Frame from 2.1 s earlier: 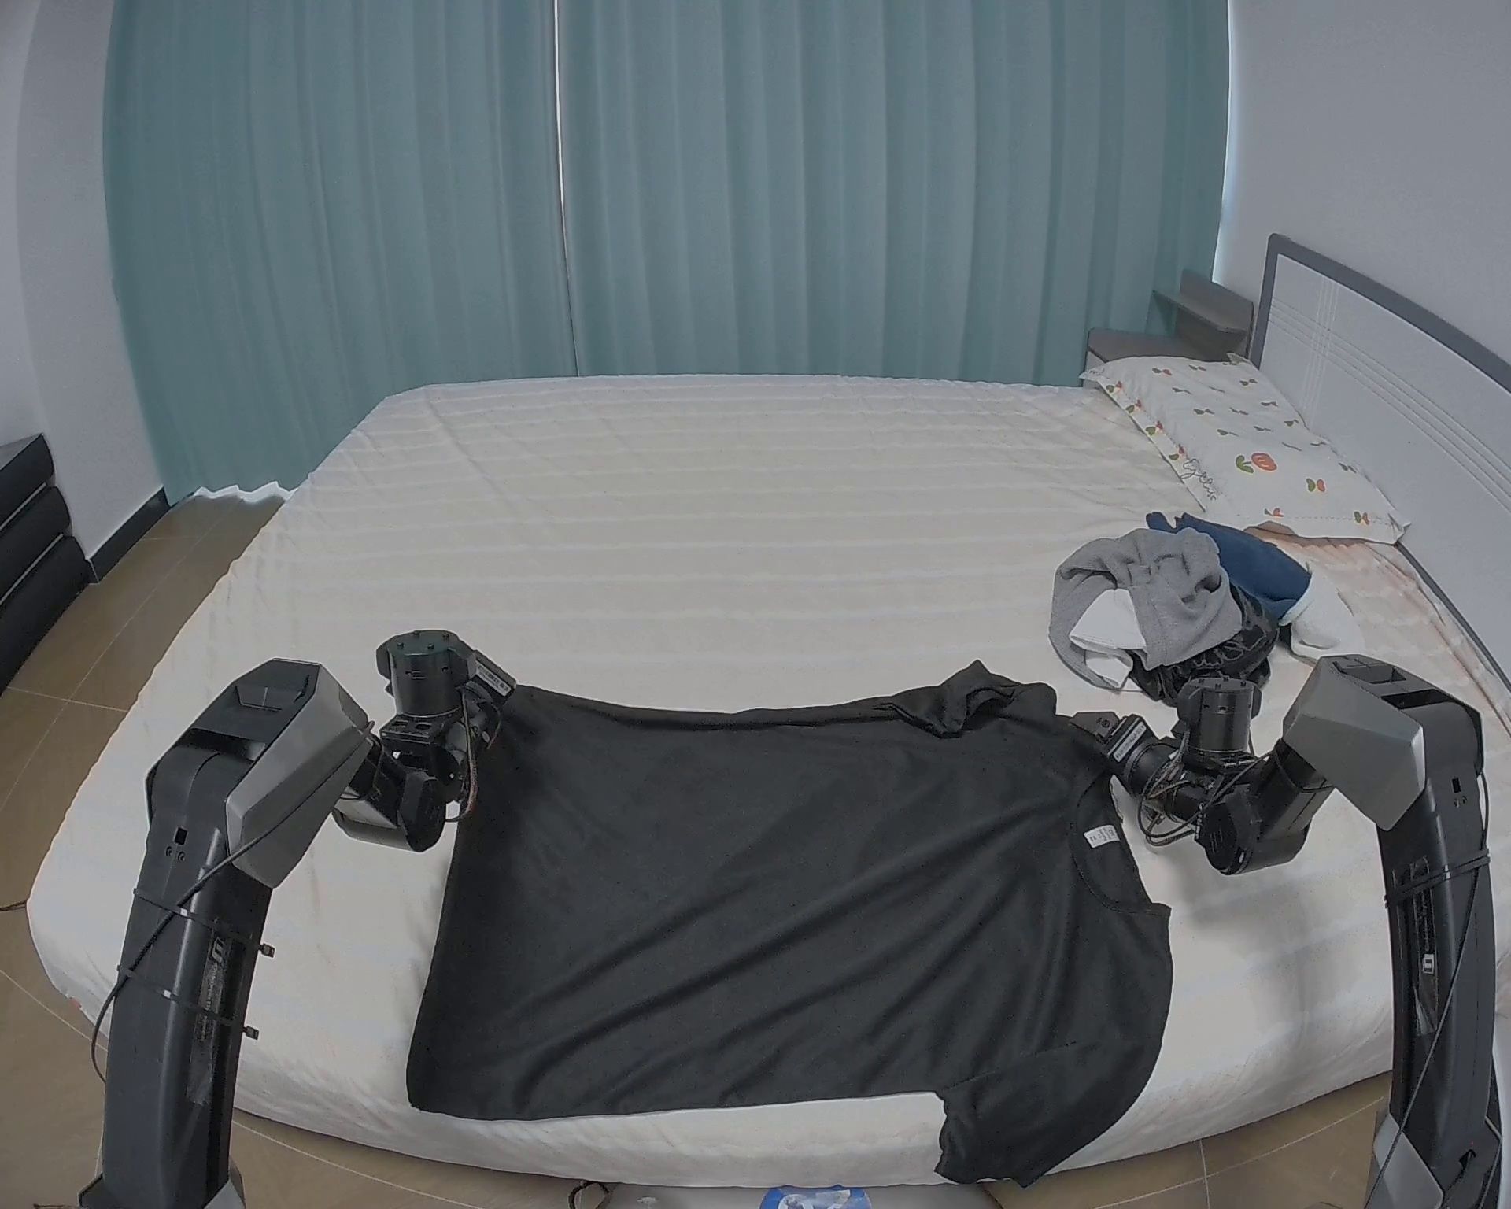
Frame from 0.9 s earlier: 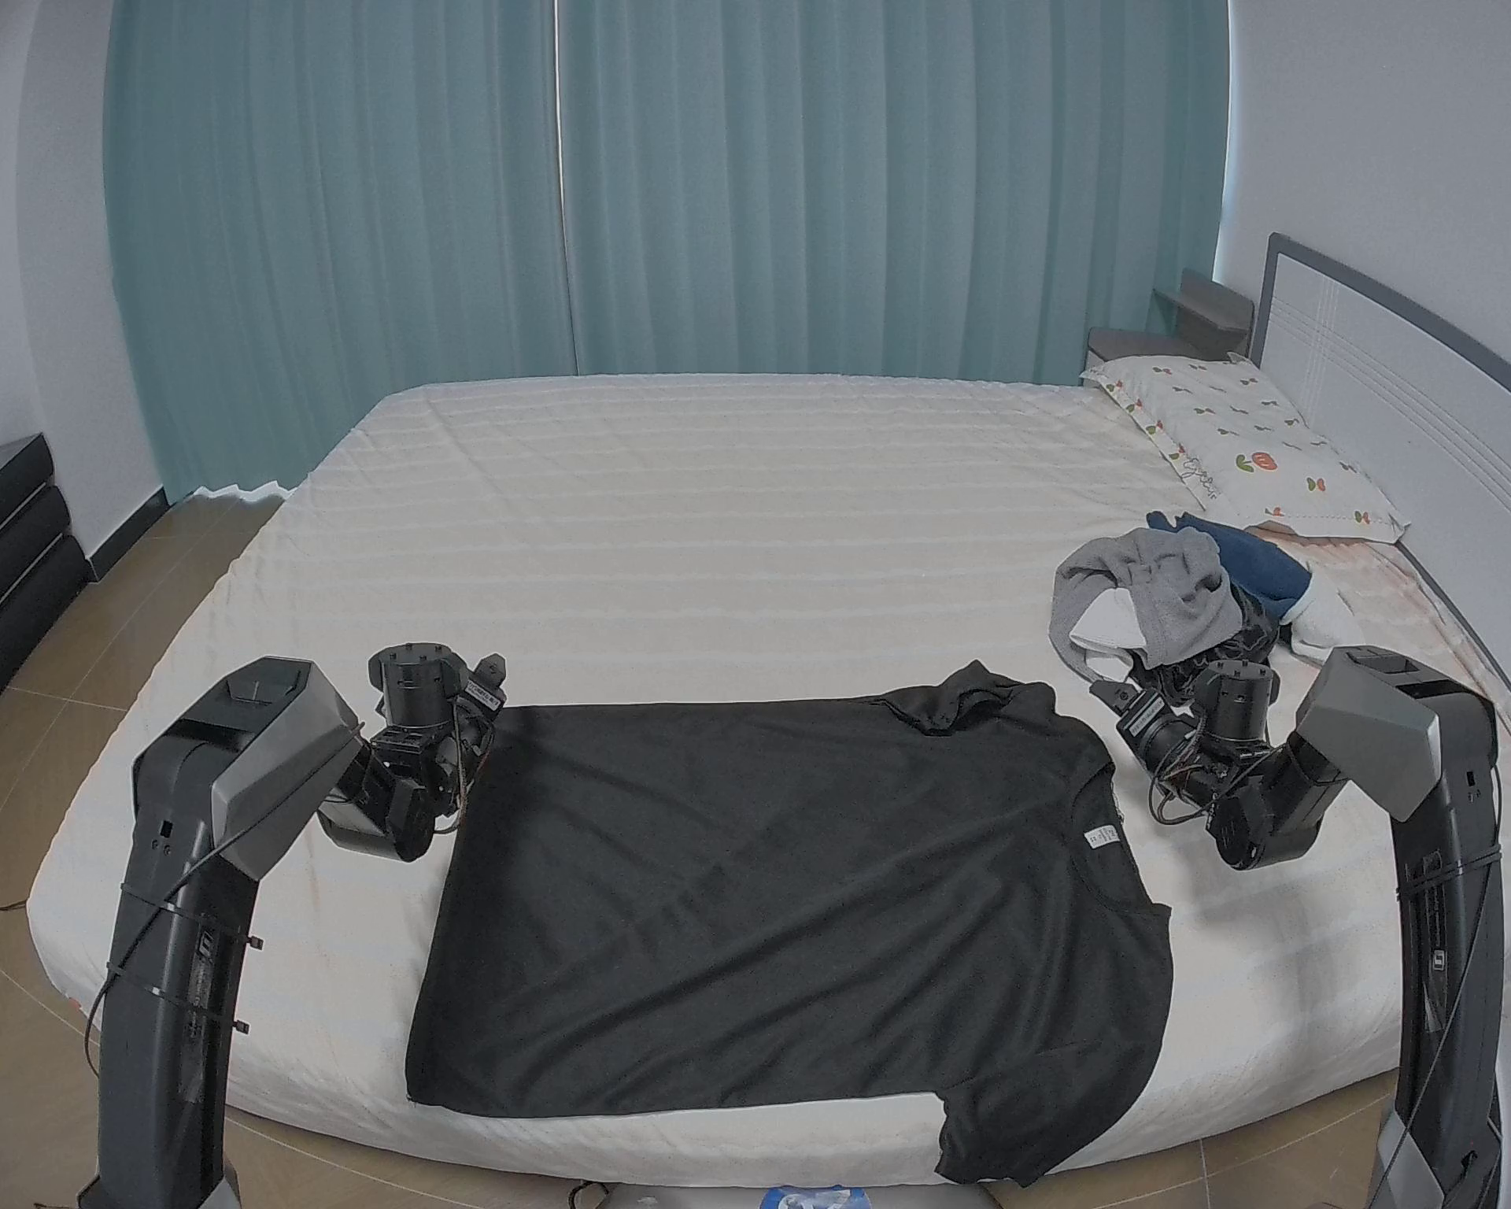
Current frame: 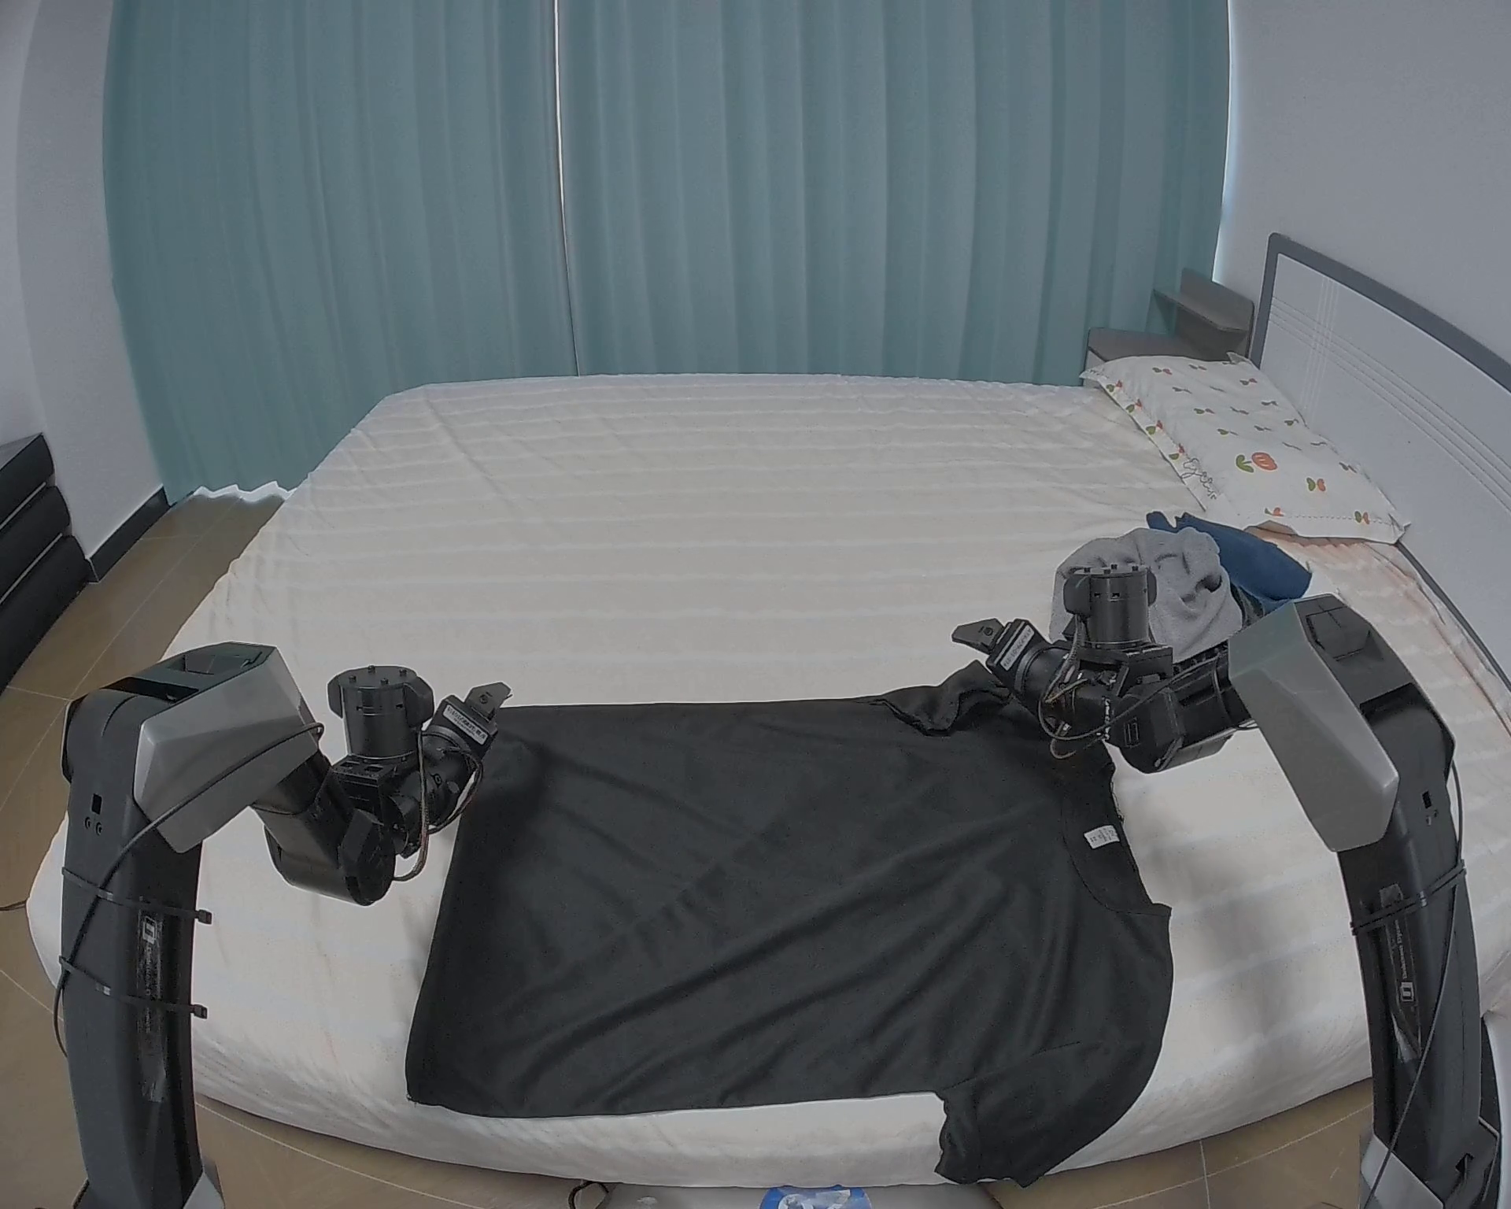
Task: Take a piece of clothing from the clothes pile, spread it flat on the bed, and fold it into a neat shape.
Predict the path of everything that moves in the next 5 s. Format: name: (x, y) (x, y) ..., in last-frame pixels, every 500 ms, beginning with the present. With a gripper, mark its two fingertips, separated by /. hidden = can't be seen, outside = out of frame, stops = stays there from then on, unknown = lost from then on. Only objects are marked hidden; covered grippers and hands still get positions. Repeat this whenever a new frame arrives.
robot's right gripper: (964, 626)/(1022, 685) (941, 659)/(1000, 714) (961, 645)/(964, 647) (924, 610)/(974, 647) (938, 523)/(996, 570) (945, 663)/(1010, 705) (1028, 625)/(1089, 673) (1044, 671)/(1099, 721) (1067, 692)/(1070, 695) (1082, 679)/(1085, 682) (1074, 665)/(1129, 713)

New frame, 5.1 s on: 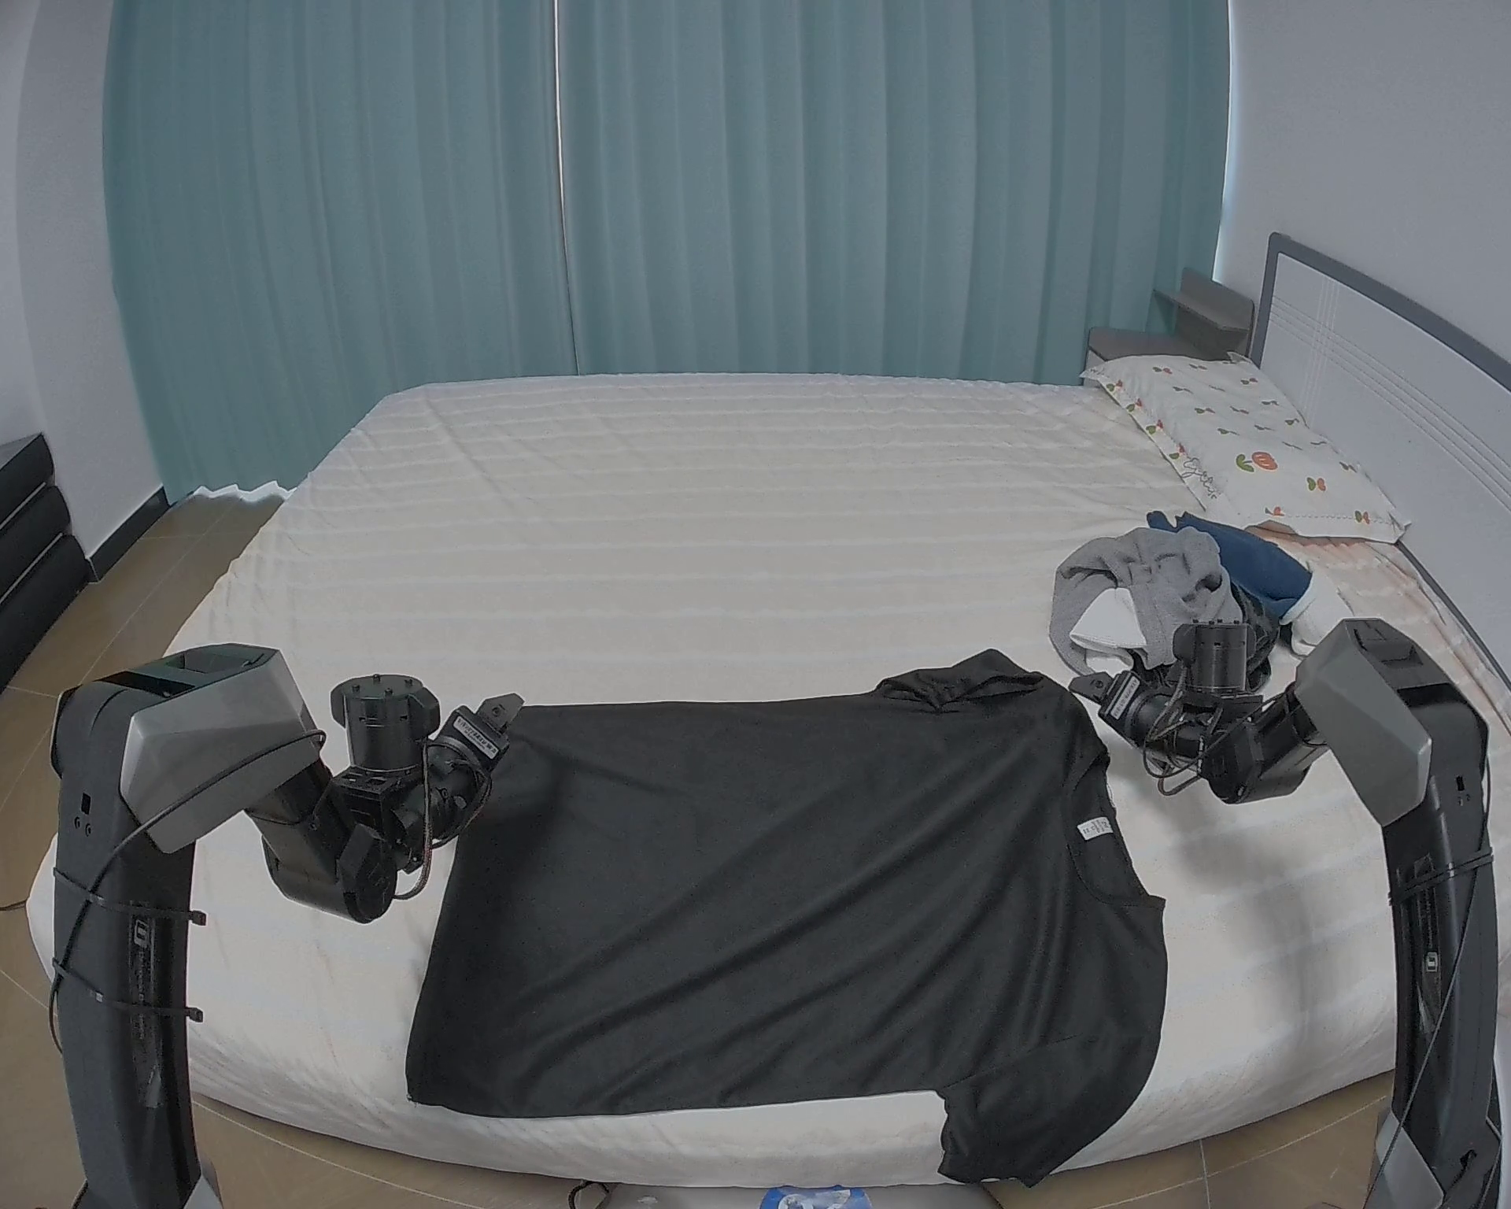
black T-shirt: (798, 904) (799, 887) (800, 869) (802, 852) (804, 834) (805, 824) stops
robot's left gripper: (467, 774)/(518, 702) (460, 816)/(518, 744) (454, 915)/(516, 846) (432, 925)/(496, 869) (428, 958)/(505, 927) (435, 972)/(519, 951) (467, 972)/(478, 969) (459, 966)/(463, 964) (456, 949)/(460, 947) stops
robot's right gripper: (1080, 677)/(1135, 726) (1112, 755)/(1169, 807) (1123, 822)/(1168, 875) (1112, 867)/(1157, 920) (1102, 884)/(1147, 936) (1100, 887)/(1145, 938) (1100, 887)/(1144, 938) (1096, 887)/(1142, 937) (1084, 869)/(1131, 917) (1095, 861)/(1143, 907) (1117, 854)/(1120, 856)

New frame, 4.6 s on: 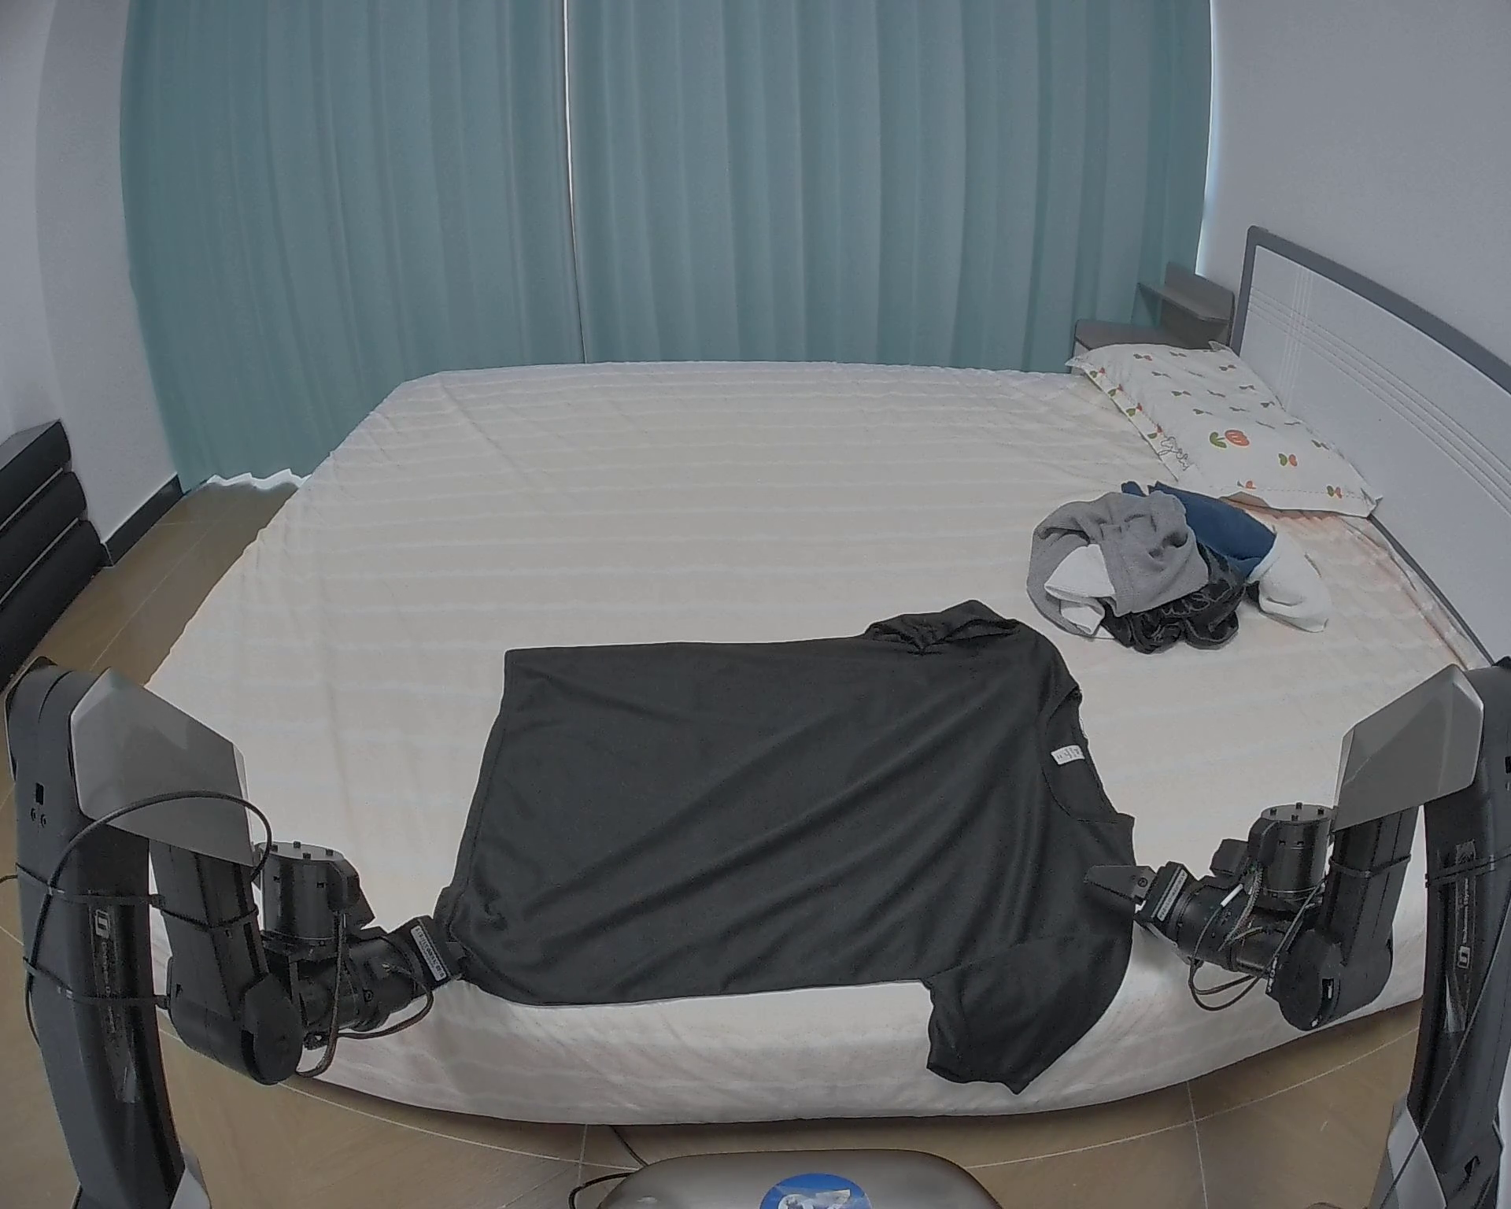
robot's left gripper: (456, 950)/(460, 948) (455, 950)/(459, 947) (456, 949)/(460, 947) (456, 949)/(460, 947) (456, 948)/(460, 946) (456, 948)/(460, 945) (455, 945)/(459, 943) (453, 943)/(457, 940) (441, 933)/(445, 931) (426, 972)/(431, 971) (418, 995)/(423, 995)
robot's right gripper: (1094, 864)/(1140, 908) (1117, 839)/(1119, 842) (1106, 793)/(1110, 798) (1119, 800)/(1160, 847) (1078, 882)/(1122, 917) (1073, 895)/(1119, 926) (1093, 918)/(1108, 927) (1118, 913)/(1120, 915) (1164, 964)/(1167, 966) (1177, 966)/(1180, 967) (1184, 1009)/(1187, 1010)

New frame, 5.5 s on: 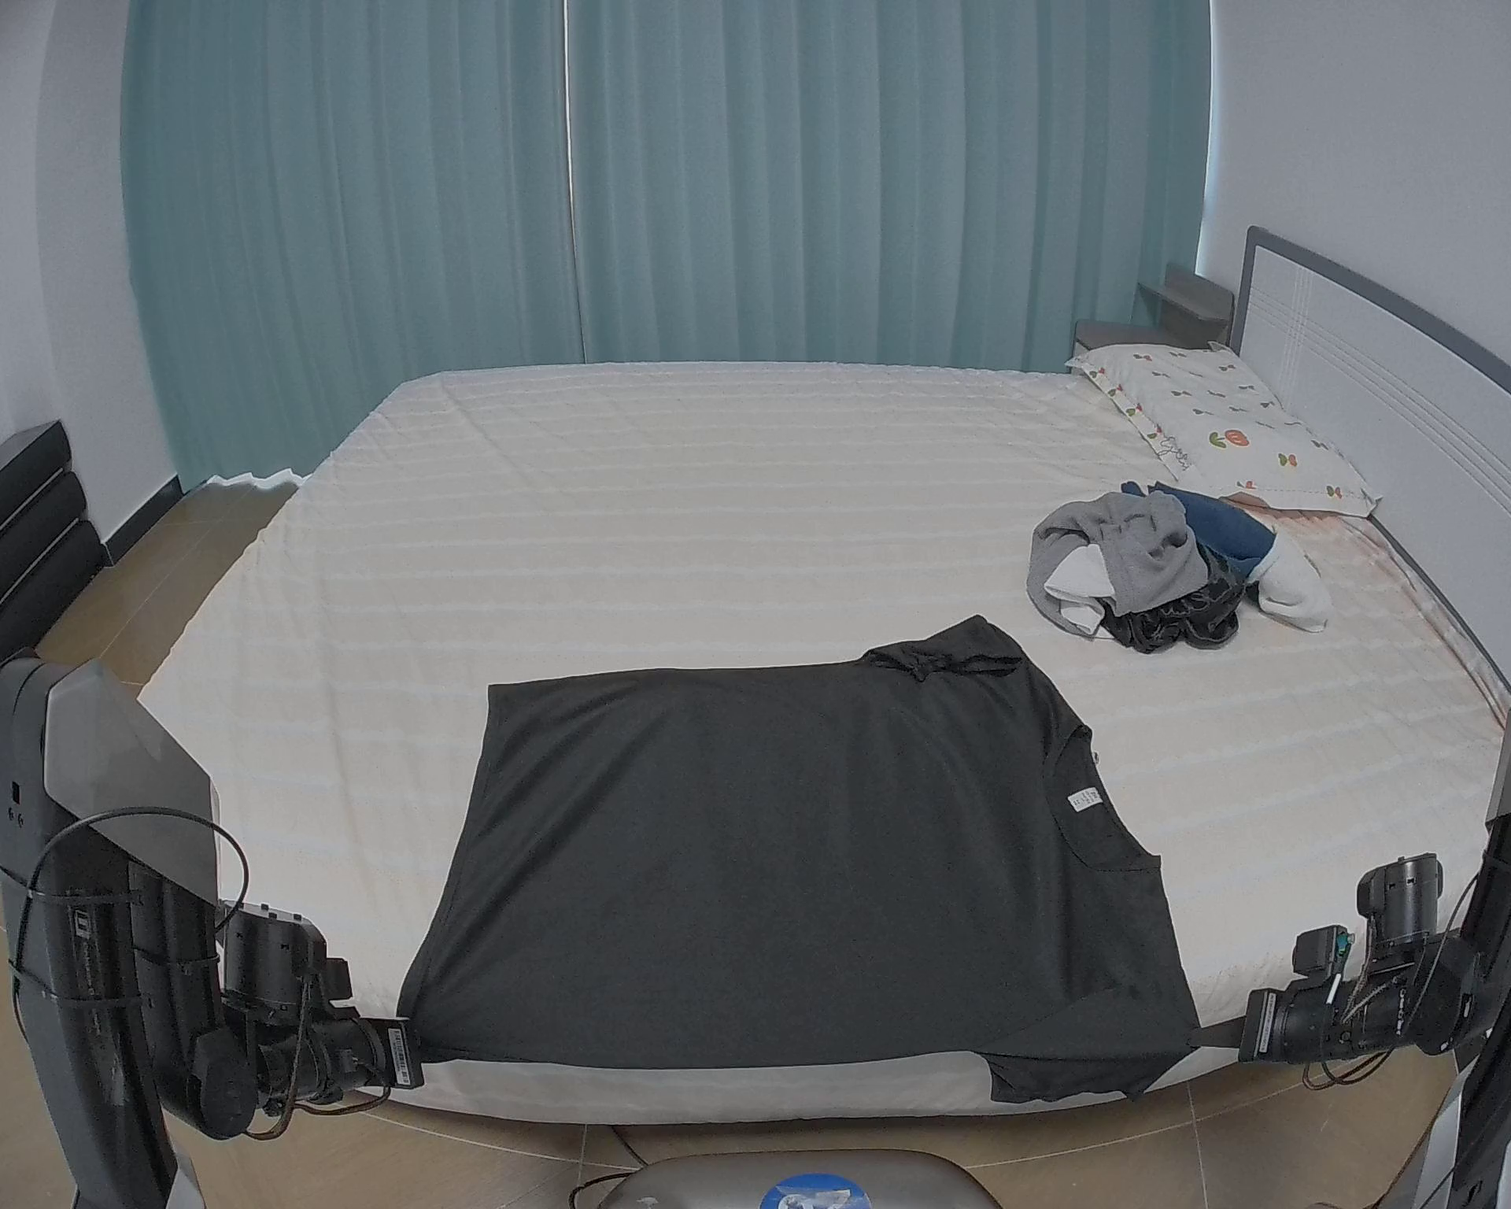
black T-shirt: (807, 871) (807, 902) (805, 883) (805, 841) stops
robot's left gripper: (406, 1033)/(412, 1034) (396, 1064)/(401, 1065) (397, 1003)/(402, 1003) (417, 875)/(421, 872) (446, 847)/(449, 843) (447, 858)/(450, 854) (452, 851)/(457, 846) (426, 863)/(467, 782) (439, 888)/(476, 802) (463, 923)/(517, 844) (495, 898)/(558, 820)
robot's right gripper: (1197, 1027)/(1200, 1027) (1213, 1060)/(1217, 1060) (1224, 990)/(1228, 990) (1195, 845)/(1199, 846) (1156, 815)/(1160, 817) (1144, 783)/(1147, 784) (1122, 799)/(1131, 803) (1105, 775)/(1159, 818) (1131, 795)/(1165, 866) (1119, 832)/(1151, 898) (1116, 853)/(1146, 915)

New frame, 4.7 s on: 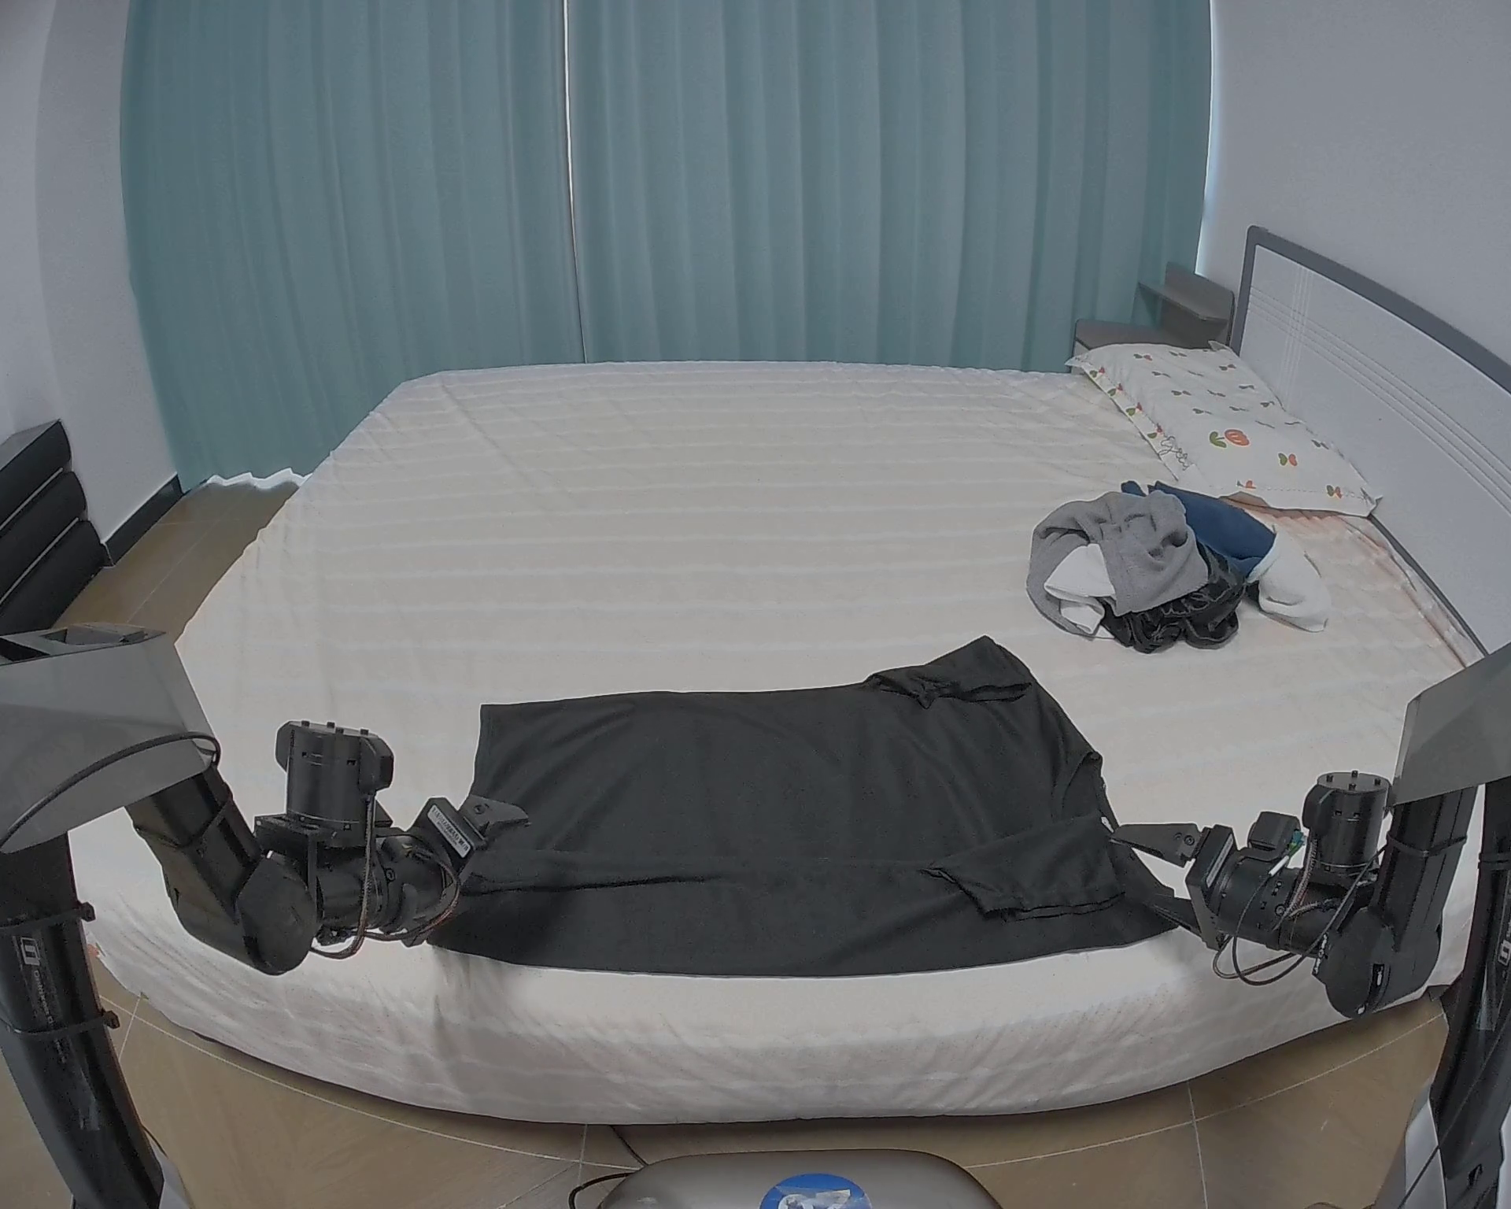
robot's left gripper: (465, 899)/(523, 819) (495, 892)/(559, 816) (478, 856)/(542, 783) (447, 829)/(491, 744) (419, 895)/(476, 822) (414, 951)/(487, 894) (445, 930)/(476, 909) (453, 918)/(458, 914) (453, 917)/(458, 913) (448, 919)/(453, 915) (444, 945)/(449, 941)
robot's right gripper: (1123, 824)/(1152, 888) (1113, 858)/(1143, 921) (1112, 859)/(1142, 922) (1113, 858)/(1143, 921) (1122, 847)/(1151, 910) (1122, 851)/(1152, 914) (1103, 871)/(1140, 931) (1114, 876)/(1160, 933) (1120, 877)/(1153, 913) (1158, 904)/(1162, 907) (1165, 913)/(1169, 916)

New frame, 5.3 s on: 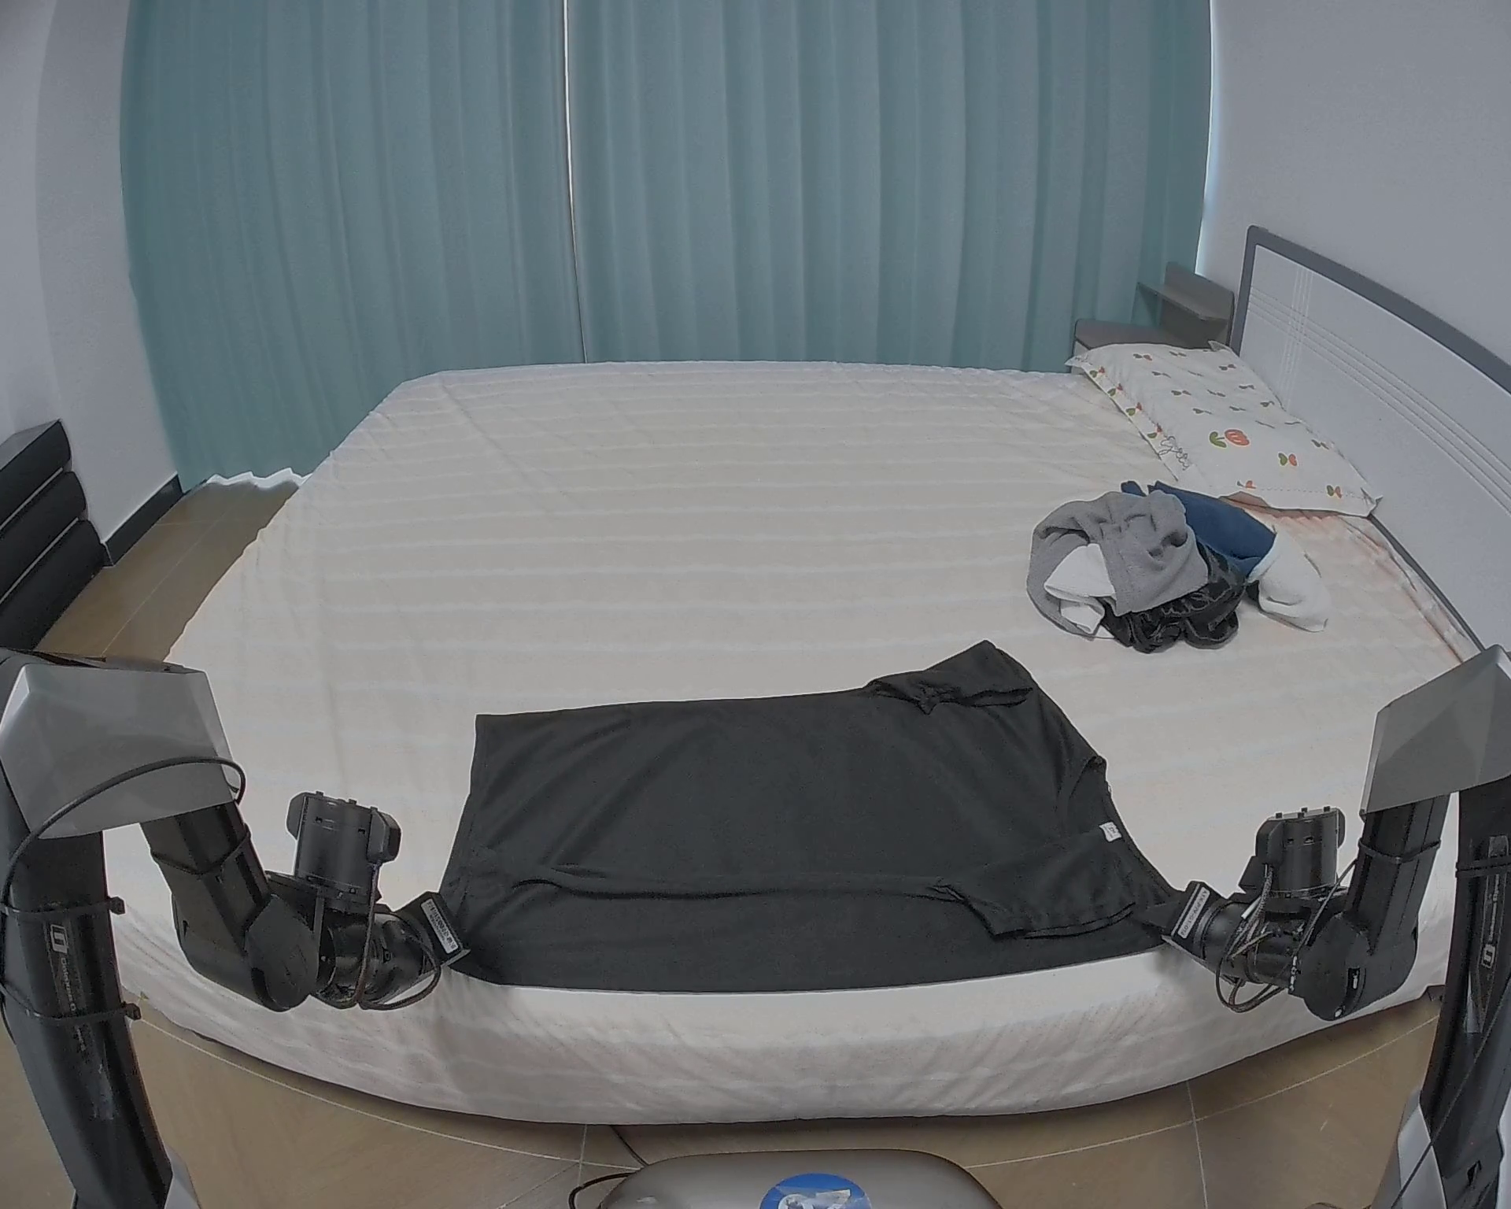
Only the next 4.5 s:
robot's left gripper: (439, 954)/(459, 942) (407, 964)/(486, 911) (424, 915)/(481, 834) (434, 907)/(487, 826) (436, 911)/(489, 831) stops
robot's right gripper: (1155, 906)/(1181, 924) (1170, 823)/(1229, 875) (1093, 805)/(1137, 879) (1049, 841)/(1096, 914) (1039, 862)/(1091, 932) (1027, 855)/(1081, 923) (1062, 889)/(1065, 893) (1066, 898)/(1069, 902) (1052, 865)/(1116, 928) (1085, 793)/(1143, 860)

